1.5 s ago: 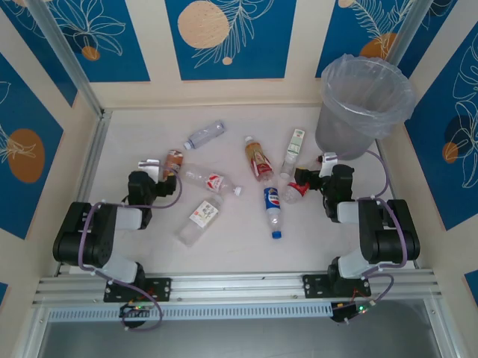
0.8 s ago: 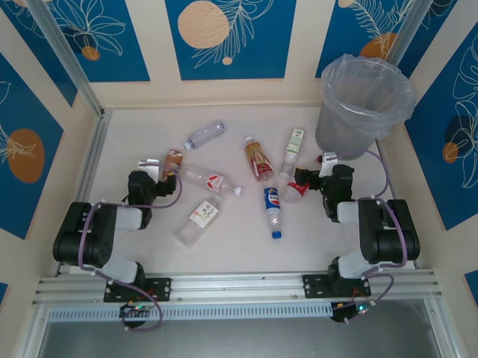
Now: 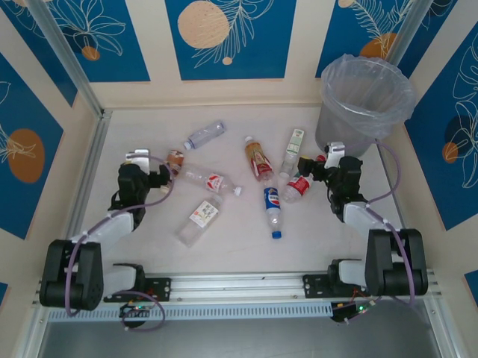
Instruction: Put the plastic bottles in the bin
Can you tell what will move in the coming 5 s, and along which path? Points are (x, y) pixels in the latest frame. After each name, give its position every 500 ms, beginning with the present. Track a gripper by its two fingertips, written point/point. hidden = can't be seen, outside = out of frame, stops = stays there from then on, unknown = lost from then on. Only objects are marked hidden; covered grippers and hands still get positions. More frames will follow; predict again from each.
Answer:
clear square bottle with white label: (200, 219) (200, 219) (200, 219) (200, 219) (201, 219) (212, 215) (237, 200) (248, 195) (255, 194) (260, 192) (264, 189)
robot's left gripper: (136, 163)/(162, 163) (135, 186)/(159, 175) (169, 216)/(196, 216) (176, 235)/(202, 242) (183, 232)/(202, 240) (195, 229)/(210, 238) (219, 212)/(233, 222) (235, 208)/(248, 219) (239, 205)/(252, 216) (240, 206)/(254, 217) (235, 205)/(254, 220)
robot's right gripper: (304, 157)/(328, 156) (306, 153)/(327, 160) (303, 160)/(323, 169) (302, 162)/(323, 171) (301, 164)/(323, 174) (294, 162)/(315, 170) (265, 168)/(282, 175) (262, 169)/(274, 176) (263, 166)/(272, 172) (266, 167)/(272, 171) (271, 164)/(278, 167)

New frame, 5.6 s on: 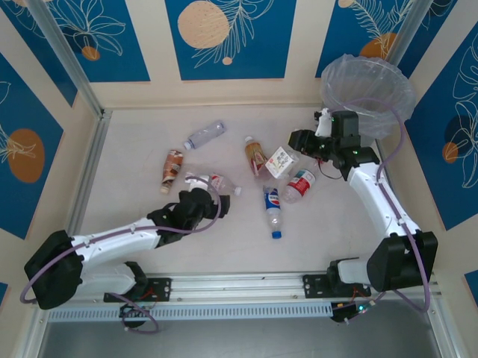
clear square bottle with white label: (279, 165) (301, 124) (342, 85) (365, 74) (358, 79) (356, 89) (354, 99) (350, 106) stops
robot's left gripper: (197, 193)/(224, 196) (179, 198)/(206, 193) (181, 199)/(208, 195) (190, 195)/(217, 194) (196, 194)/(223, 194) (196, 195)/(222, 195) (194, 195)/(221, 195) (192, 195)/(219, 194) (193, 197)/(219, 195) (180, 196)/(206, 191) (154, 192)/(179, 186)
robot's right gripper: (290, 139)/(297, 142) (317, 100)/(326, 102) (364, 55)/(376, 57) (368, 59)/(381, 59) (353, 64)/(365, 63) (354, 82)/(367, 81) (351, 93)/(367, 93) (348, 93)/(367, 95) (347, 81)/(375, 87) (339, 85)/(369, 92) (316, 99)/(342, 103)

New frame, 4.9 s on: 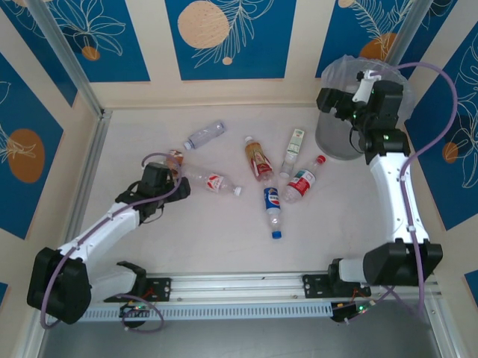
brown coffee bottle: (171, 170) (171, 170) (171, 170) (171, 170) (171, 170) (170, 170) (169, 168) (170, 158) (195, 152) (227, 158) (248, 163)
robot's left gripper: (158, 192)/(183, 185) (145, 194)/(171, 189) (146, 191)/(171, 189) (153, 189)/(171, 188) (157, 190)/(172, 190) (161, 193)/(171, 193) (163, 192)/(171, 192) (160, 184)/(168, 184) (187, 178)/(194, 179) (216, 182)/(222, 185) (235, 187)/(240, 191)
robot's right gripper: (323, 92)/(350, 97) (296, 123)/(318, 124) (295, 124)/(316, 125) (294, 124)/(315, 126) (294, 125)/(316, 127) (296, 125)/(318, 127) (296, 126)/(318, 128) (294, 133)/(316, 135) (284, 140)/(301, 148) (273, 141)/(286, 149) (256, 147)/(268, 151)

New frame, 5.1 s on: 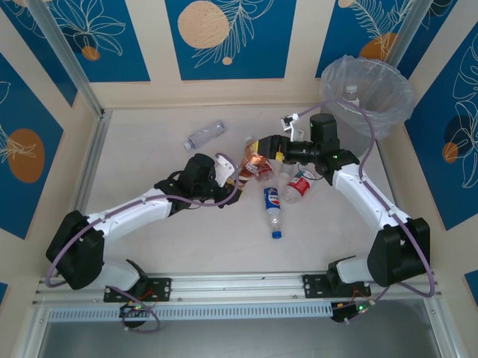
brown coffee bottle: (252, 164) (252, 165) (253, 165) (254, 163) (257, 160) (279, 142) (305, 124) (327, 105) (362, 88) (366, 86) (363, 93)
robot's left gripper: (236, 188)/(241, 192) (240, 188)/(244, 193) (240, 188)/(244, 192) (239, 187)/(246, 193) (236, 180)/(251, 197) (215, 165)/(237, 178) (193, 167)/(220, 170) (192, 171)/(219, 174) (193, 173)/(219, 176) (195, 174)/(221, 177) (196, 172)/(223, 175)
robot's right gripper: (254, 147)/(266, 151) (249, 153)/(261, 154) (251, 154)/(259, 154) (253, 154)/(259, 154) (258, 148)/(265, 149) (281, 132)/(290, 134) (310, 112)/(320, 116) (333, 93)/(345, 97) (369, 81)/(382, 87) (363, 79)/(379, 82) (356, 79)/(373, 78)

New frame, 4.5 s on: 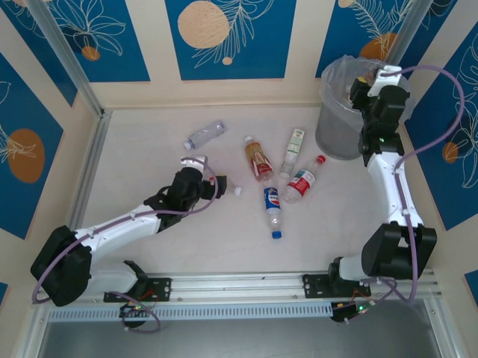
brown coffee bottle: (366, 86) (363, 93) (361, 101) hidden hidden hidden hidden hidden hidden hidden hidden
robot's left gripper: (195, 174)/(221, 177) (196, 172)/(223, 175) (197, 174)/(223, 177) (198, 174)/(223, 177) (190, 179)/(216, 176) (182, 182)/(207, 174) (185, 184)/(208, 175) (189, 185)/(212, 177) stops
robot's right gripper: (363, 79)/(379, 82) (356, 79)/(373, 79) (353, 91)/(374, 91) (347, 89)/(370, 91) (346, 77)/(377, 83) (315, 110)/(343, 114) (278, 155)/(300, 158) (257, 181)/(278, 183) (259, 187)/(280, 185) (260, 189)/(280, 187) (261, 188)/(276, 185)

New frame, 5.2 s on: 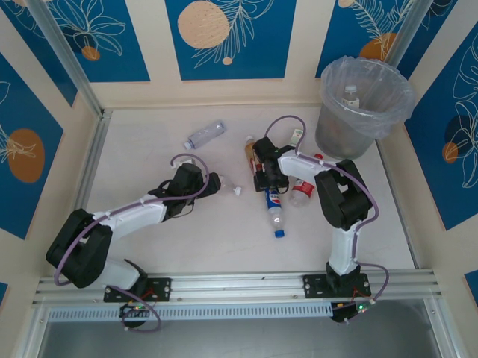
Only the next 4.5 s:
Pepsi bottle with blue cap: (274, 206) (277, 201) (280, 192) (291, 179) (304, 162) (324, 134) (355, 103) (378, 94) (385, 85) (382, 79)
robot's left gripper: (190, 187)/(214, 180) (190, 187)/(214, 180) (191, 187)/(214, 180) (193, 186)/(215, 178) (196, 185)/(219, 178) (199, 178)/(221, 171) (199, 178)/(221, 172) (198, 178)/(220, 172) (199, 181)/(221, 174) (201, 181)/(223, 174)
robot's right gripper: (262, 188)/(276, 185) (264, 179)/(279, 177) (268, 166)/(283, 165) (283, 152)/(297, 154) (301, 130)/(315, 133) (323, 100)/(337, 102) (368, 66)/(383, 72) (401, 68)/(413, 79) (408, 61)/(420, 73) (413, 58)/(424, 70)

